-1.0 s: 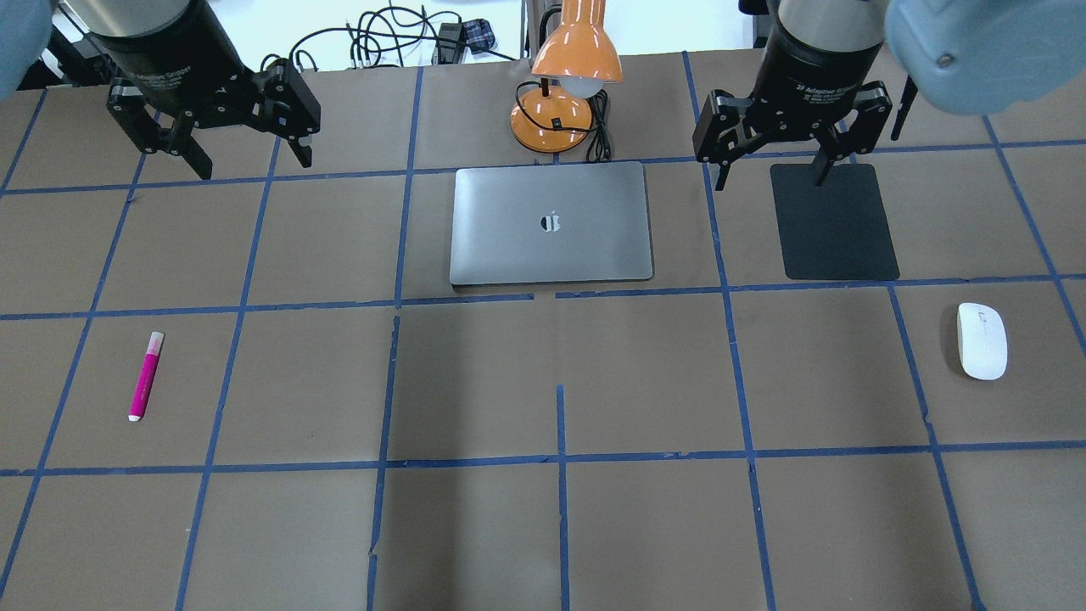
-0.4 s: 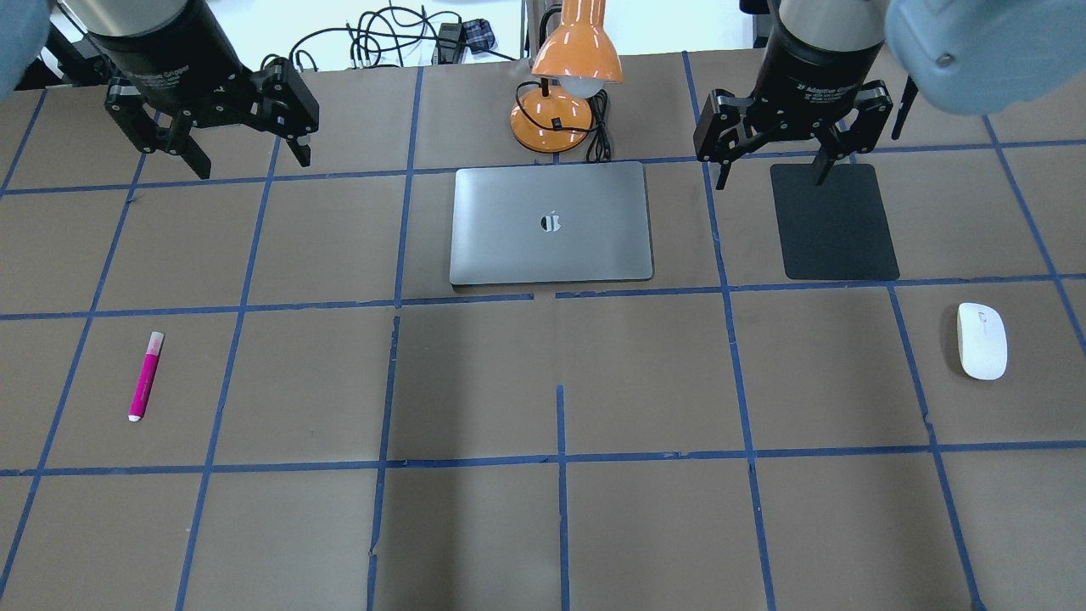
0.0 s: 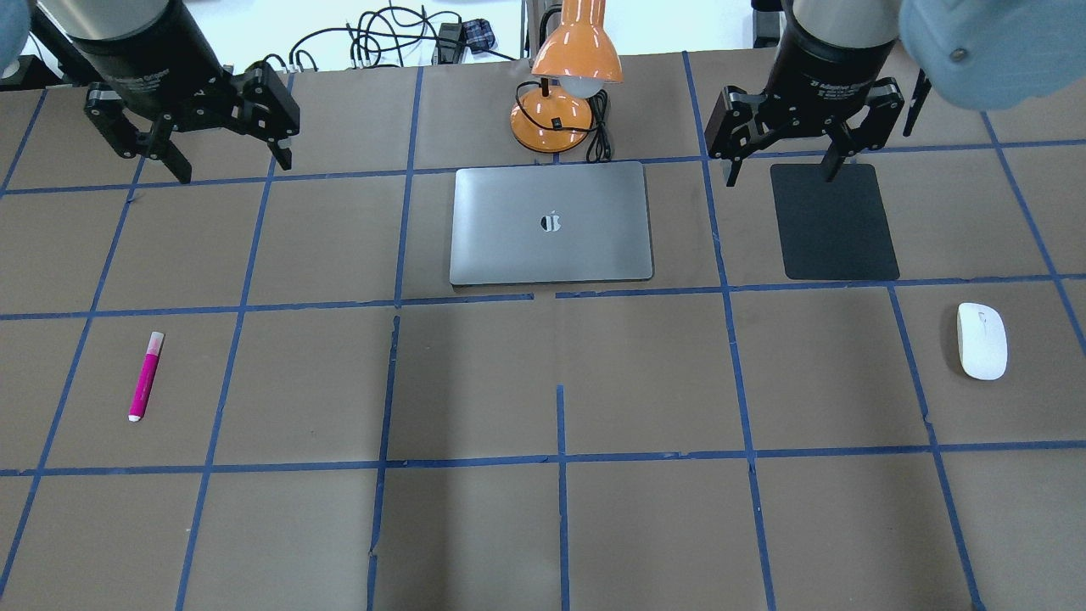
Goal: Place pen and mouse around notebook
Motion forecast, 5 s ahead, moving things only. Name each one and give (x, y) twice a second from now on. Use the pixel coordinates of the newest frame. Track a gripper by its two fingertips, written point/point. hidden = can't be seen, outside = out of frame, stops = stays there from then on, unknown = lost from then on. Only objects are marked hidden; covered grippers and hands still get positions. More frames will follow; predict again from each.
pink marker pen: (146, 377) (146, 377) (146, 377) (146, 377) (146, 377) (147, 377) (147, 377) (148, 365) (235, 286) (389, 260) (496, 300)
white computer mouse: (981, 341) (981, 341) (981, 341) (981, 341) (981, 341) (981, 341) (981, 341) (1000, 317) (942, 226) (855, 195) (844, 206)
robot's left gripper: (193, 178)/(284, 165) (90, 244)/(172, 232) (79, 307)/(145, 305) (110, 357)/(165, 359) (131, 370)/(167, 371) (135, 372)/(170, 373) (147, 372)/(157, 372) (147, 359)/(158, 358) (229, 284)/(240, 277) (378, 264)/(385, 254) (491, 309)/(494, 299)
robot's right gripper: (731, 181)/(820, 177) (804, 187)/(889, 183) (932, 258)/(1005, 255) (965, 312)/(1033, 310) (954, 326)/(1019, 325) (953, 343)/(1017, 342) (956, 339)/(1014, 338) (977, 309)/(1021, 309) (910, 219)/(955, 219) (833, 195)/(873, 194) (822, 206)/(860, 205)

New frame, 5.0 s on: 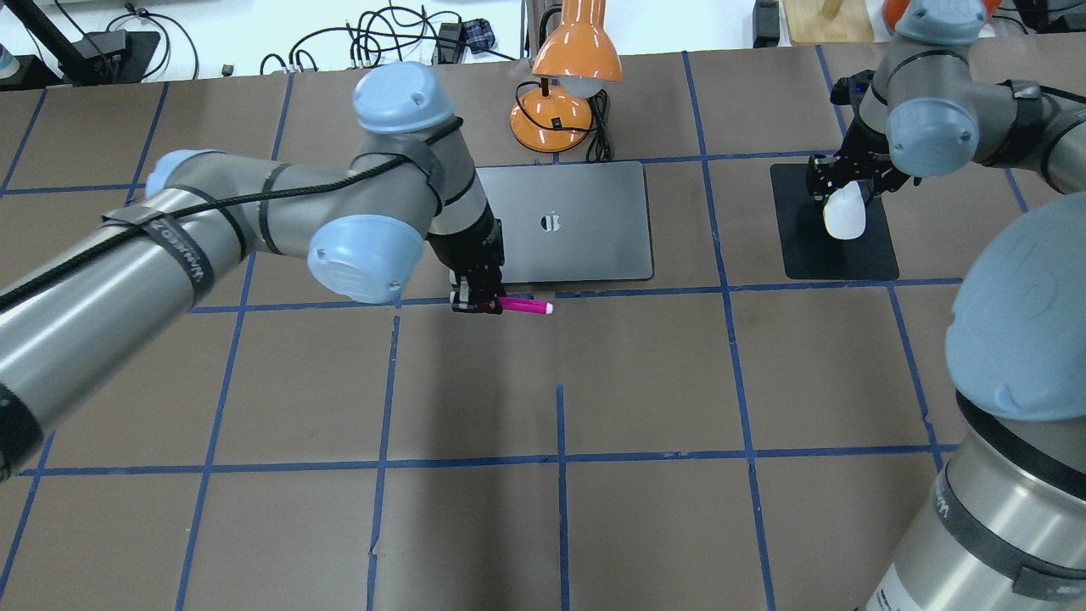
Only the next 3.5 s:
pink marker pen: (506, 304) (554, 349) (570, 379) stops
robot's left gripper: (499, 313)/(502, 303) (561, 356)/(561, 347) (564, 387)/(565, 376) (558, 391)/(562, 359) (496, 355)/(539, 307) (335, 277)/(418, 245) (233, 231)/(325, 216) (231, 209)/(321, 196)
robot's right gripper: (821, 207)/(860, 206) (813, 208)/(870, 207) (824, 175)/(887, 173) (809, 142)/(885, 138) (744, 143)/(834, 140) (730, 145)/(821, 143) stops

